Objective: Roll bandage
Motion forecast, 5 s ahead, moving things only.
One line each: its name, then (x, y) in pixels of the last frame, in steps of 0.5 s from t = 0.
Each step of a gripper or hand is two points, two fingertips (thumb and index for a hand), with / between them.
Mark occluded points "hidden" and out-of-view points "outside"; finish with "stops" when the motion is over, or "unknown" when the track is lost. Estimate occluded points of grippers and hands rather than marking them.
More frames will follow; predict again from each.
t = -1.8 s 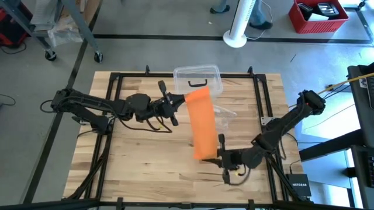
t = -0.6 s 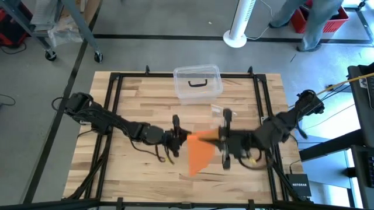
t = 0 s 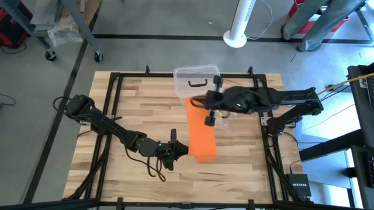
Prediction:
orange bandage: (201, 130) (202, 132) (201, 134) (200, 140) (201, 142) (202, 142) (202, 139) (202, 135) (203, 132) (206, 137) (204, 132)
passer-by's hand: outside outside outside outside outside outside outside outside outside (196, 3)/(191, 3) (122, 12)/(117, 11)
robot's left gripper: (193, 151)/(193, 151) (193, 145)/(193, 145) (196, 144)/(196, 144) (195, 141)/(195, 141) (196, 138)/(196, 138) (196, 137)/(196, 138) (196, 137)/(196, 137) (196, 138)/(196, 138) (193, 151)/(193, 151) (192, 157)/(191, 157) (187, 142)/(187, 142)
robot's right gripper: (194, 98)/(194, 98) (193, 112)/(194, 112) (195, 119)/(198, 111) (200, 126)/(203, 116) (219, 144)/(219, 133) (213, 152)/(213, 142) (208, 150)/(208, 148) (206, 148)/(206, 148) (207, 109)/(207, 109) (206, 112)/(208, 106) (219, 113)/(222, 102)

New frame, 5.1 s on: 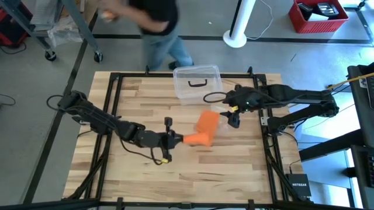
orange bandage: (203, 130) (202, 128) (200, 125) (200, 124) (196, 132) (194, 129) (193, 122) (193, 121) (193, 122) (193, 121) (192, 133)
robot's left gripper: (187, 137)/(187, 137) (187, 127)/(187, 127) (188, 124)/(188, 125) (189, 126)/(189, 126) (185, 138)/(185, 138) (181, 127)/(181, 128) (181, 118)/(181, 119) (181, 119)/(181, 119) (181, 119)/(181, 120) (181, 119)/(181, 120) (178, 143)/(178, 144)
robot's right gripper: (220, 115)/(223, 104) (216, 135)/(217, 124) (204, 135)/(206, 125) (201, 130)/(201, 127) (197, 118)/(197, 118) (196, 119)/(196, 119) (194, 125)/(194, 123) (204, 132)/(205, 123) (199, 131)/(200, 124) (195, 129)/(195, 128) (197, 107)/(197, 106)

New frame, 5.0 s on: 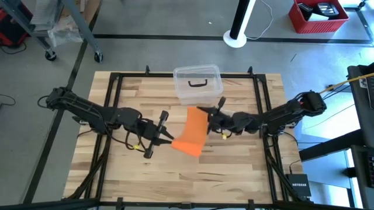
orange bandage: (192, 133) (195, 122) (196, 125) (193, 122) (190, 119) (184, 129) (189, 120) (193, 118) stops
robot's left gripper: (178, 143)/(178, 144) (179, 147)/(178, 147) (179, 156)/(179, 156) (176, 147)/(175, 148) (176, 117)/(177, 118) (171, 127)/(171, 128) (174, 104)/(174, 105) (179, 103)/(179, 103) (182, 105)/(183, 105) (184, 112)/(184, 112) (190, 135)/(190, 135)
robot's right gripper: (197, 107)/(197, 106) (201, 86)/(201, 86) (204, 82)/(204, 82) (198, 103)/(198, 103) (197, 120)/(197, 120) (200, 122)/(200, 122) (200, 134)/(200, 134) (198, 139)/(198, 139) (199, 148)/(199, 147) (200, 141)/(200, 141) (193, 96)/(193, 96)

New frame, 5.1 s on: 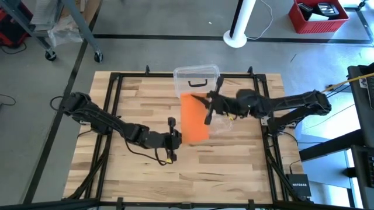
orange bandage: (195, 118) (193, 130) (194, 133) (195, 133) (197, 133) (200, 134) (198, 139) stops
passer-by's hand: outside outside outside outside outside outside outside outside outside (28, 157)/(34, 153) (83, 100)/(89, 100)
robot's left gripper: (190, 137)/(190, 137) (192, 146)/(192, 146) (191, 147)/(191, 147) (190, 147)/(190, 147) (190, 147)/(190, 147) (190, 147)/(190, 147) (191, 144)/(191, 144) (192, 139)/(192, 139) stops
robot's right gripper: (192, 93)/(192, 93) (187, 103)/(187, 103) (183, 112)/(185, 107) (188, 116)/(190, 105) (195, 119)/(196, 108) (207, 121)/(208, 108) (225, 133)/(225, 120) (221, 149)/(221, 138) (211, 152)/(210, 141) (203, 155)/(203, 150) (204, 154)/(204, 153)

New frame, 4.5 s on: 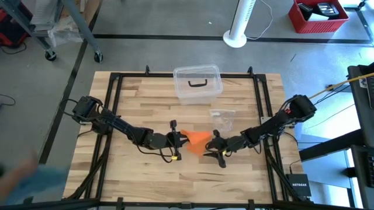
orange bandage: (198, 141) (197, 141) (196, 142) (198, 131) (200, 134) (195, 127) (194, 125) (194, 124) (194, 125) (195, 128) (193, 137)
passer-by's hand: (28, 157)/(34, 153) (83, 100)/(89, 100) (137, 43)/(144, 47) (205, 9)/(210, 12) (255, 25)/(254, 32) (320, 25)/(315, 31) outside outside outside outside outside
robot's left gripper: (192, 137)/(192, 137) (192, 137)/(192, 138) (192, 139)/(192, 139) (189, 153)/(189, 153) (185, 140)/(185, 140) (184, 124)/(184, 125) (184, 123)/(184, 123) (184, 121)/(184, 122) (184, 112)/(184, 112) (183, 104)/(183, 104) (186, 120)/(186, 120)
robot's right gripper: (203, 155)/(203, 150) (204, 154)/(204, 153) (202, 148)/(202, 148) (209, 111)/(209, 110) (211, 122)/(213, 114) (216, 133)/(217, 121) (203, 137)/(204, 125) (194, 132)/(195, 125) (193, 139)/(193, 139) (196, 153)/(196, 153) (189, 139)/(189, 139)

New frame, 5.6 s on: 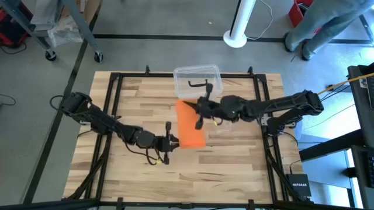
orange bandage: (191, 124) (192, 129) (193, 133) (192, 132) (193, 131) (193, 134) (193, 136) (194, 132) (192, 132) stops
passer-by's hand: outside outside outside outside (127, 21)/(123, 25) (60, 65)/(55, 69) (45, 99)/(40, 104) outside outside outside outside
robot's left gripper: (186, 145)/(186, 145) (187, 146)/(187, 146) (187, 147)/(187, 147) (188, 146)/(188, 146) (188, 146)/(188, 146) (188, 146)/(188, 146) (188, 146)/(188, 146) (187, 132)/(187, 132) (183, 129)/(183, 129) (182, 128)/(182, 129) (175, 118)/(175, 118)
robot's right gripper: (184, 99)/(184, 99) (186, 111)/(187, 107) (188, 123)/(191, 114) (186, 121)/(190, 112) (186, 121)/(189, 112) (196, 119)/(198, 110) (195, 105)/(200, 95) (211, 132)/(211, 120) (202, 133)/(203, 121) (190, 139)/(190, 130) (192, 144)/(192, 144)

